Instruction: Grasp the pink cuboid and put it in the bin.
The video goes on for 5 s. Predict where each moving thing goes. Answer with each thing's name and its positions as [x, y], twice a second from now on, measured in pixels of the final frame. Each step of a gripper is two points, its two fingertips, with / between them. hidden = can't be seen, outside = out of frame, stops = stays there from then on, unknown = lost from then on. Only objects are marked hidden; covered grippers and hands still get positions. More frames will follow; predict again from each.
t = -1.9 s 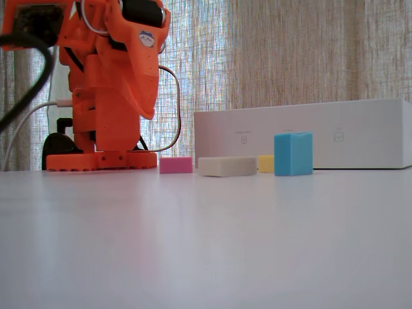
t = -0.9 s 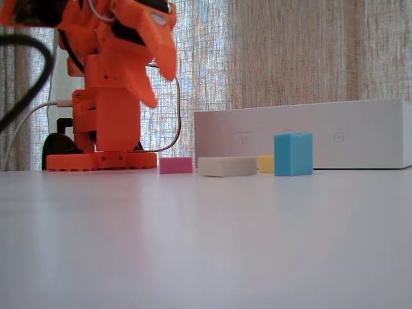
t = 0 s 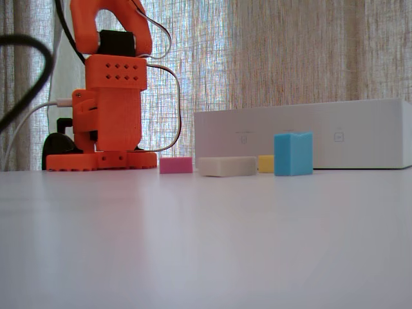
pink cuboid: [176, 165] [176, 165] [176, 165] [163, 165] [153, 165] [147, 141] hidden hidden hidden hidden hidden
orange gripper: outside [149, 106]/[232, 95] [135, 149]/[218, 141] [136, 164]/[191, 160] [136, 173]/[171, 170] [128, 150]/[165, 146] outside outside [254, 108]/[307, 97] [209, 109]/[243, 101] [165, 109]/[179, 105]

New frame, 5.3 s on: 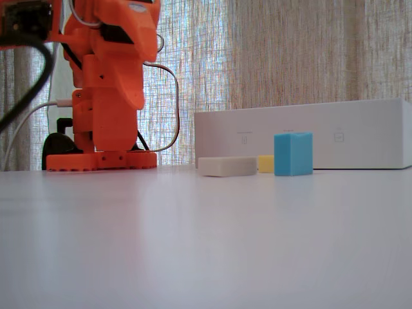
orange gripper: [138, 109]/[141, 108] [136, 124]/[139, 122] stops

